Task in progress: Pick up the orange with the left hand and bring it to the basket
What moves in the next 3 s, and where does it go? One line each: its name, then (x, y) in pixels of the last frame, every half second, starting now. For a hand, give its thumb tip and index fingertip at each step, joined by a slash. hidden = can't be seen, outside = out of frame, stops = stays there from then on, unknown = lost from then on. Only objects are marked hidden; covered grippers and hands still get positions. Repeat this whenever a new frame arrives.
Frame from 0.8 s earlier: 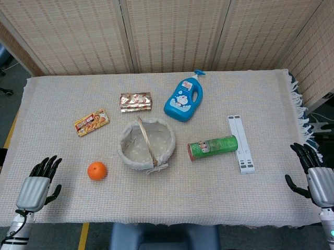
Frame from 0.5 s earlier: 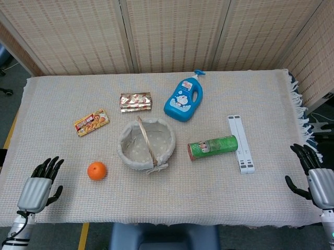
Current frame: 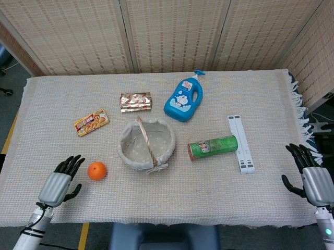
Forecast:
orange: (97, 171) (97, 171) (95, 168) (91, 157) (94, 135) (117, 134) (145, 140)
left robot hand: (80, 184)/(84, 159) (98, 182)/(103, 158) (99, 177)/(102, 157) (97, 164)/(98, 147) (101, 142)/(102, 125) (123, 143)/(125, 120) (122, 145)/(125, 118)
right robot hand: (283, 176)/(287, 146) (280, 174)/(283, 145) (280, 175)/(282, 145) (279, 175)/(281, 146) (279, 176)/(280, 147) stops

